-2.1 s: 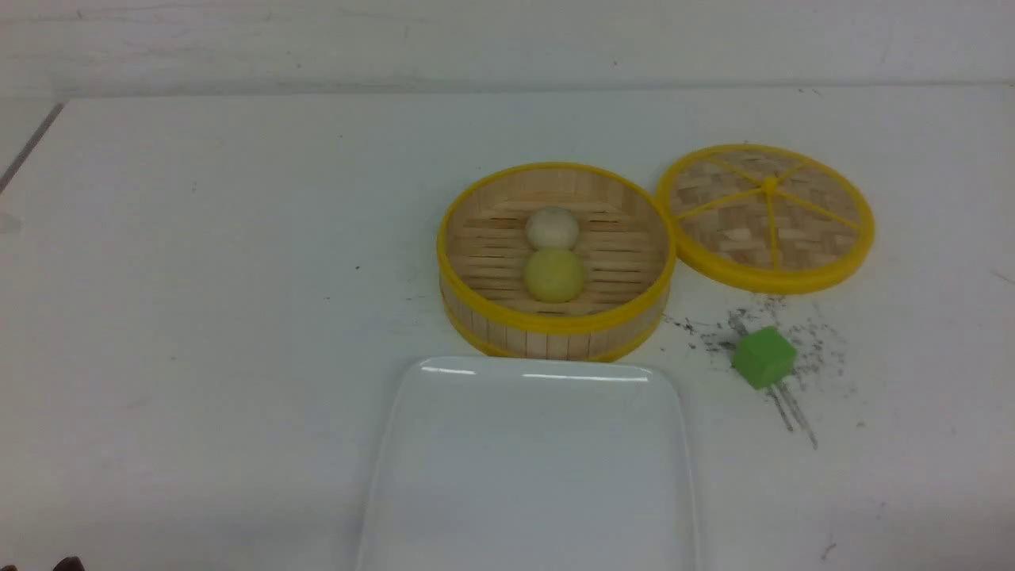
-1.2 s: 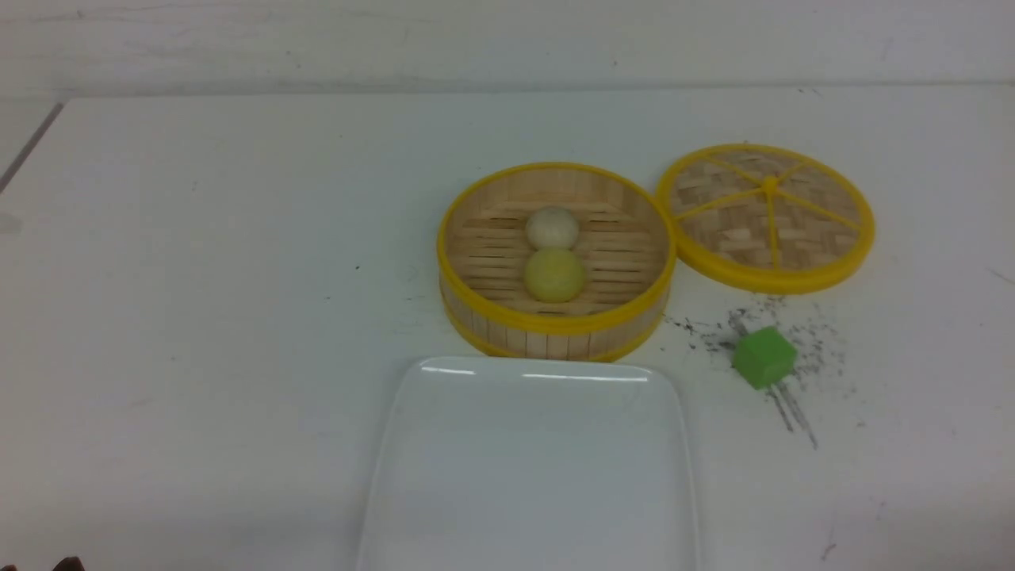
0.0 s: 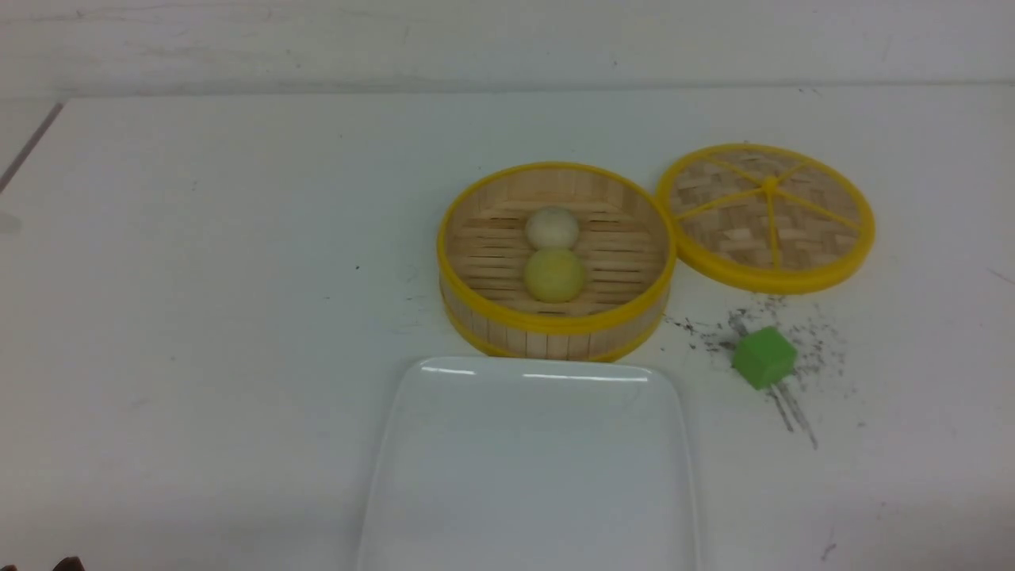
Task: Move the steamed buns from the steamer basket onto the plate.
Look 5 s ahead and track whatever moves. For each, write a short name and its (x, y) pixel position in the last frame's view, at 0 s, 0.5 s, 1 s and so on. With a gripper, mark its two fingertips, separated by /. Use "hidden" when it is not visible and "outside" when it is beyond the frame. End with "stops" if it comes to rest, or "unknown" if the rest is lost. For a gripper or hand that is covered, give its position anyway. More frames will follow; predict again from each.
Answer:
robot's left gripper: outside outside outside outside outside/(64, 567) (19, 513)/(58, 492) (19, 511)/(57, 490) (44, 523)/(72, 501) outside outside outside
robot's right gripper: outside outside outside outside outside outside outside outside outside outside (861, 77)/(874, 71)

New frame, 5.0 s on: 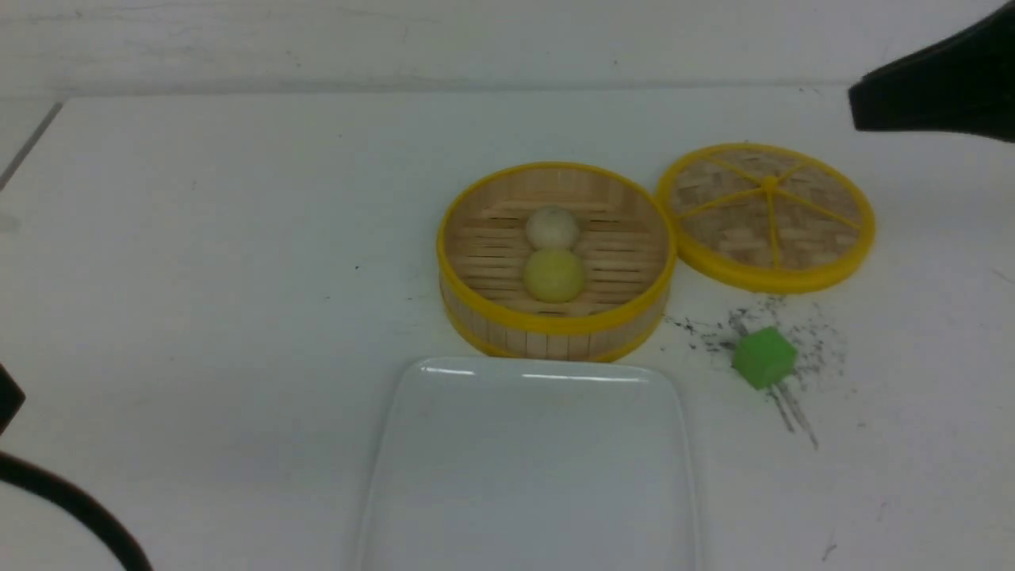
yellow steamed bun: (553, 274) (553, 274) (553, 274) (553, 274) (553, 274) (554, 275) (559, 273) (589, 226) (626, 240) (615, 496) (607, 556)
robot's left gripper: outside outside outside/(42, 389) outside/(40, 384) outside/(40, 383) outside/(38, 380) outside/(33, 373) outside/(33, 373) outside/(33, 373) outside/(33, 373) outside/(39, 383)
robot's right gripper: (864, 76)/(878, 70) (654, 173)/(668, 165) (585, 215)/(603, 201) (581, 182)/(601, 170) (546, 235)/(565, 221) (542, 239)/(562, 223) (553, 250)/(555, 248) (573, 153)/(574, 152) (660, 149)/(661, 148) (638, 490)/(639, 488) (586, 503)/(588, 501)

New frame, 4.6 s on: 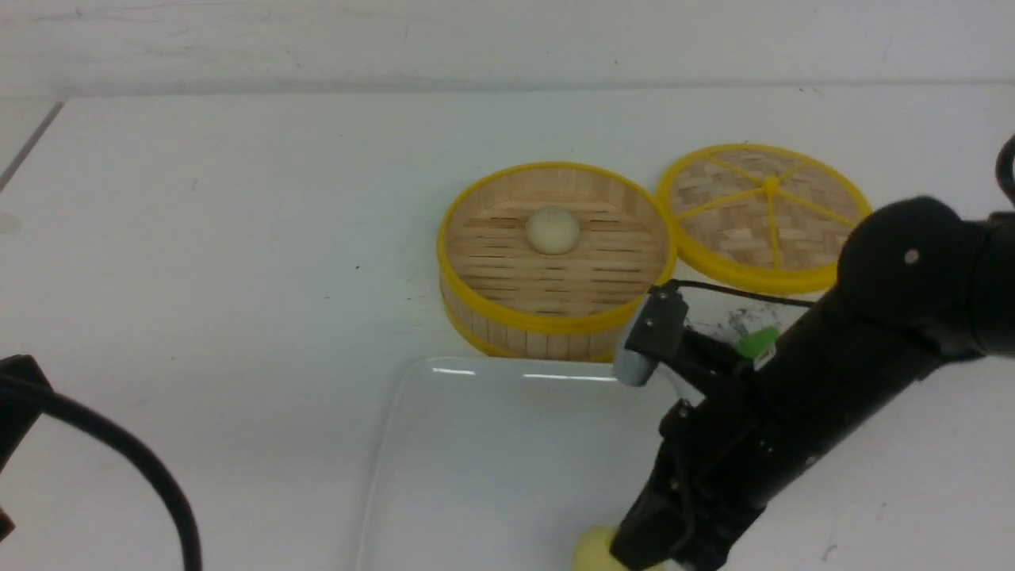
yellow steamed bun: (612, 565) (605, 553) (603, 546) stops
robot's left gripper: outside/(33, 373) outside/(40, 384) outside/(41, 384) (6, 368)/(51, 364) (182, 270)/(214, 266) (323, 148)/(349, 155) (376, 134)/(396, 138) (501, 170)/(520, 179) (512, 189)/(540, 203) (558, 211)/(587, 229) (544, 211)/(575, 227)
robot's right gripper: (604, 520)/(605, 518) (587, 515)/(589, 512) (564, 458)/(598, 417) (718, 113)/(775, 80) outside outside outside outside outside outside outside

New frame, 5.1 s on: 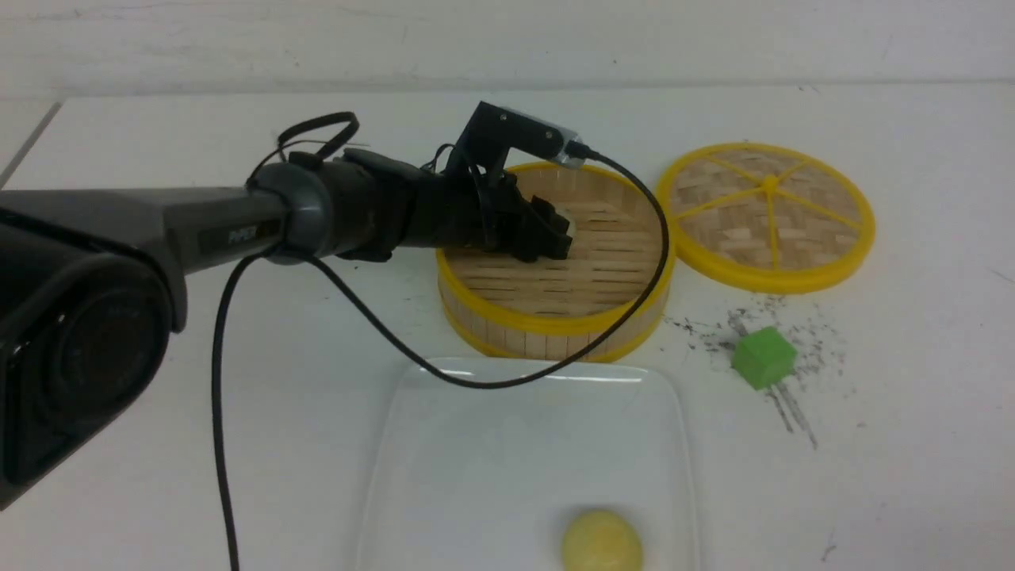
white steamed bun: (547, 228) (549, 213) (440, 256) (391, 338) (416, 412) (442, 486) (453, 515) (454, 521) (455, 519) stops
robot's left gripper: (544, 216)/(575, 231) (556, 208)/(559, 209) (517, 116)/(520, 118) (402, 341)/(406, 342) outside (448, 503)/(451, 505) (453, 513)/(456, 515) (460, 431)/(497, 462) (441, 422)/(478, 454) (232, 125)/(291, 150) outside

